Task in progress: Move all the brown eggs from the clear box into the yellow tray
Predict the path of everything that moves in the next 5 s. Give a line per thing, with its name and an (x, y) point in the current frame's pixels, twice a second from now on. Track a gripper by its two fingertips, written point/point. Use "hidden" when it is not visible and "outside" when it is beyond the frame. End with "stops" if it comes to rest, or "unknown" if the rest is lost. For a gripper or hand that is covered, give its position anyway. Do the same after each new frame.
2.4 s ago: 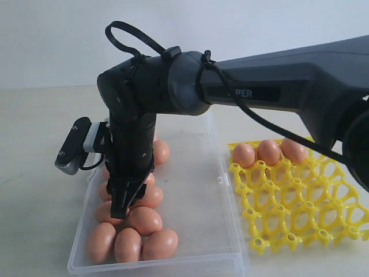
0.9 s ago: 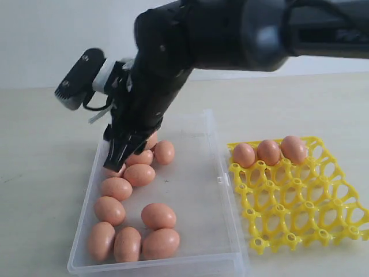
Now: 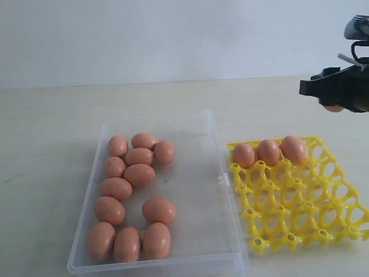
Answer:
brown egg: (333, 103) (315, 137) (321, 140) (319, 144) (317, 144) (317, 149) stops
robot's right gripper: (310, 83)/(340, 83) (300, 119)/(325, 124) (308, 119)/(333, 126) (304, 129)/(328, 135) (304, 126)/(328, 132) (303, 124)/(328, 132) (273, 106)/(275, 106) (152, 181)/(155, 178) (129, 222)/(146, 199) (144, 213)/(158, 189) (140, 208)/(153, 184)

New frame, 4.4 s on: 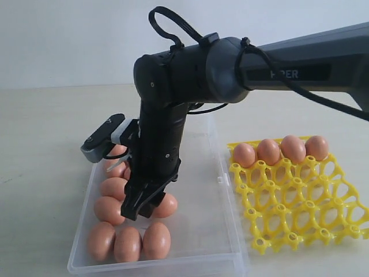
brown egg: (161, 205) (161, 207) (164, 210) (163, 213) hidden hidden hidden (254, 170) (253, 170) stops
robot's right gripper: (142, 214)/(156, 190) (139, 207)/(153, 183) (147, 221)/(159, 197) (141, 220)/(154, 198) (129, 161)/(147, 140) (244, 125)/(271, 120) (246, 135)/(272, 134) (240, 148)/(265, 147) (236, 152)/(261, 151) (237, 157)/(261, 156) (235, 158)/(260, 157)

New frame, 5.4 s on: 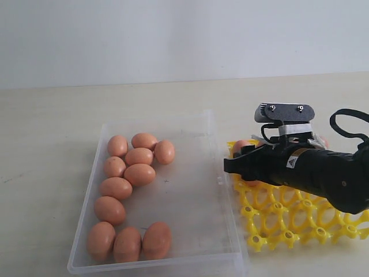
brown egg: (110, 211) (110, 211) (110, 211) (110, 211) (109, 209) (106, 206) hidden hidden hidden (279, 166) hidden
brown egg: (140, 175) (140, 175) (140, 175) (140, 175) (139, 174) (139, 173) (137, 176) (134, 179) (131, 183) stops
brown egg: (116, 189) (116, 189) hidden (116, 189) (116, 189) hidden hidden hidden (107, 191) stops
robot's right gripper: (234, 159)/(262, 158) (170, 133)/(170, 133) (100, 220)/(118, 199) (91, 211)/(111, 186) (95, 220)/(113, 195) (95, 225)/(111, 202) (114, 169)/(136, 148) (255, 131)/(282, 130) (259, 145)/(284, 144) (258, 154)/(284, 152) (258, 158)/(283, 156)

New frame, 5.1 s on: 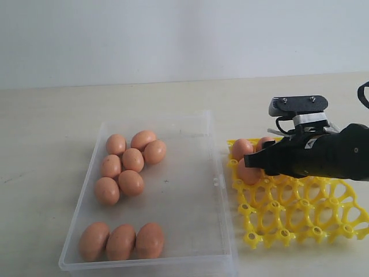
brown egg: (107, 191) (107, 191) (107, 191) (107, 191) (107, 191) hidden (107, 191) (106, 195) (105, 199) (104, 203) (103, 207)
robot's right gripper: (258, 159)/(283, 157) (258, 162)/(283, 159) (257, 163)/(284, 160) (247, 118)/(275, 116) (130, 185)/(150, 172) (110, 193)/(132, 176) (104, 169)/(126, 154) (117, 185)/(137, 169) (114, 190)/(134, 174) (115, 199)/(138, 182) (113, 195)/(135, 179)

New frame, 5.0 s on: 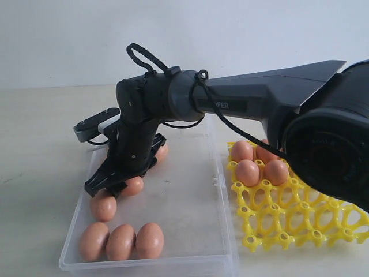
brown egg: (130, 185) (130, 186) (169, 178) (234, 165) (299, 152) (304, 162) (305, 165) (304, 165) (303, 170) stops
robot's right gripper: (113, 195)/(135, 179) (110, 191)/(132, 175) (112, 188)/(131, 173) (138, 149)/(161, 136) (277, 135)/(305, 134) (288, 143)/(315, 147) (286, 149)/(312, 152) (286, 148)/(312, 151) (286, 148)/(313, 151) (284, 147)/(315, 151) (223, 143)/(224, 142)

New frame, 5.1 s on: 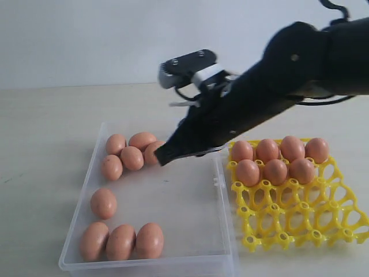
brown egg: (104, 204) (104, 204) (105, 203) (106, 198) (105, 194) stops
robot's right gripper: (177, 148)/(177, 148) (100, 191)/(123, 176) (92, 202)/(118, 191) (91, 201)/(116, 191) (95, 208)/(120, 196) (105, 208)/(129, 195) (113, 195)/(140, 185) (126, 216)/(154, 210) (126, 222)/(155, 218) (126, 203)/(155, 197) (134, 149)/(150, 131)

